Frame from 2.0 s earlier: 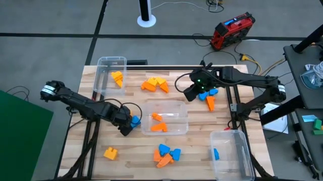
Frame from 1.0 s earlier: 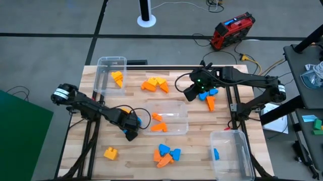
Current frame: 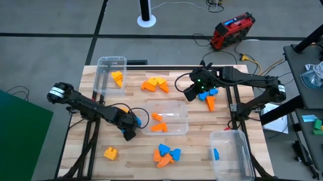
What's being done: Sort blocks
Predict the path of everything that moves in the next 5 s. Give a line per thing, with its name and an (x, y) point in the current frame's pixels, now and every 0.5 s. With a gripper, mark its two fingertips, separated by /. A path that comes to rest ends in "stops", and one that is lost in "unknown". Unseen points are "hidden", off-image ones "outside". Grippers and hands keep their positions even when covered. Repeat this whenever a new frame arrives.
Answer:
long blue block: (131, 125) (132, 119) (136, 110) (144, 105) (151, 100) (158, 100) (160, 99) (175, 102) (192, 110) (218, 131) (221, 139)
left gripper: (133, 127)/(129, 122) (133, 122)/(129, 116) (136, 114)/(133, 108) (143, 108)/(141, 102) (150, 103)/(148, 97) (157, 103)/(155, 96) (159, 104)/(157, 95) (157, 104)/(156, 93) (155, 103)/(153, 91) (149, 98)/(146, 84) (147, 97)/(143, 84)
right gripper: (184, 92)/(193, 96) (180, 87)/(189, 93) (178, 83)/(184, 92) (170, 89)/(177, 95) (162, 95)/(170, 99) (157, 99)/(166, 103) (160, 98)/(165, 102) (173, 100)/(177, 105) (190, 106)/(195, 111) (216, 128)/(222, 132) (218, 136)/(224, 140)

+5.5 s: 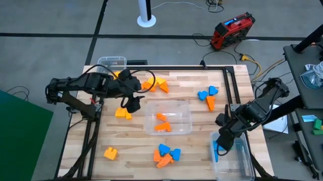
left gripper: (145, 97)/(140, 84) (145, 92)/(142, 80) (143, 86)/(145, 76) (143, 83)/(149, 75) (144, 85)/(149, 76) (144, 86)/(149, 78) (143, 88)/(149, 80) (144, 90)/(149, 83) (144, 90)/(148, 85) (143, 90)/(146, 85) (143, 86)/(146, 80)
right gripper: (220, 144)/(227, 148) (215, 132)/(227, 136) (213, 121)/(223, 126) (208, 107)/(217, 113) (204, 97)/(212, 105) (203, 92)/(208, 100) stops

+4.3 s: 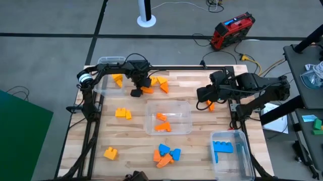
curved orange block: (146, 89) (145, 87) (146, 79) (157, 77) (160, 88) (162, 99) (166, 109) (171, 115) (176, 121) stops
left gripper: (143, 90)/(147, 85) (142, 89)/(145, 84) (143, 81)/(146, 75) (156, 82)/(154, 73) (159, 93)/(157, 84) (161, 105)/(159, 95) (163, 110)/(161, 100) (163, 106)/(161, 96) (161, 100)/(160, 90) (152, 90)/(148, 83) (144, 79)/(137, 75)
right gripper: (202, 90)/(207, 99) (202, 90)/(207, 99) (202, 91)/(208, 100) (202, 92)/(208, 100) (201, 91)/(208, 100) (200, 90)/(208, 100) (199, 88)/(207, 98) (198, 86)/(206, 94) (197, 85)/(206, 90) (198, 83)/(207, 88) (198, 81)/(208, 85)

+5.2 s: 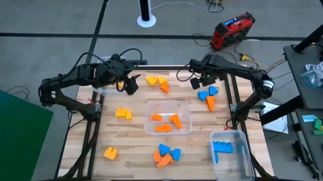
left gripper: (140, 75)/(132, 72) (137, 76)/(129, 72) (133, 76)/(126, 71) (133, 76)/(126, 71) (133, 76)/(126, 71) (133, 76)/(126, 71) (133, 76)/(126, 71) (133, 76)/(125, 71) (132, 75)/(125, 70) (131, 74)/(124, 69) (129, 72)/(122, 68)
right gripper: (198, 80)/(208, 84) (199, 86)/(209, 90) (199, 93)/(209, 96) (198, 94)/(208, 96) (197, 94)/(207, 96) (196, 93)/(207, 96) (195, 91)/(206, 93) (193, 89)/(205, 91) (194, 90)/(205, 92) (195, 93)/(205, 94) (194, 94)/(203, 94)

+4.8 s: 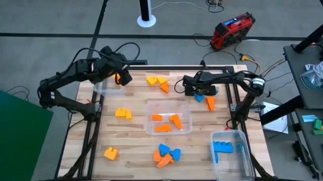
rounded blue block: (199, 97) (198, 95) (197, 95) (197, 95) (197, 94) (197, 94) (197, 94) (202, 91) (213, 113) (230, 148) (230, 170)
left gripper: (130, 72)/(123, 68) (129, 72)/(122, 67) (129, 71)/(122, 67) (129, 71)/(122, 66) (129, 70)/(122, 66) (129, 70)/(122, 66) (129, 70)/(122, 66) (131, 71)/(124, 67) (134, 74)/(127, 69) (141, 80)/(135, 72) (140, 85)/(135, 79)
right gripper: (194, 94)/(204, 95) (193, 94)/(202, 94) (192, 92)/(201, 92) (192, 92)/(201, 92) (192, 92)/(201, 93) (193, 93)/(201, 93) (193, 93)/(200, 93) (199, 90)/(205, 91) (211, 109)/(216, 114) (229, 142)/(235, 147) (225, 150)/(236, 154)

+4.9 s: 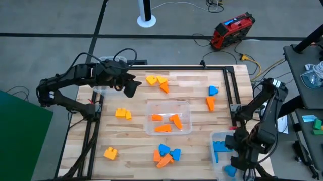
left gripper: (142, 83)/(136, 76) (135, 95)/(131, 87) (128, 107)/(126, 98) (123, 116)/(122, 106) (123, 116)/(123, 106) (122, 115)/(123, 106) stops
right gripper: (227, 154)/(238, 158) (217, 134)/(228, 139) (208, 114)/(217, 120) (200, 97)/(209, 103) (199, 93)/(207, 99) (199, 88)/(207, 95) stops

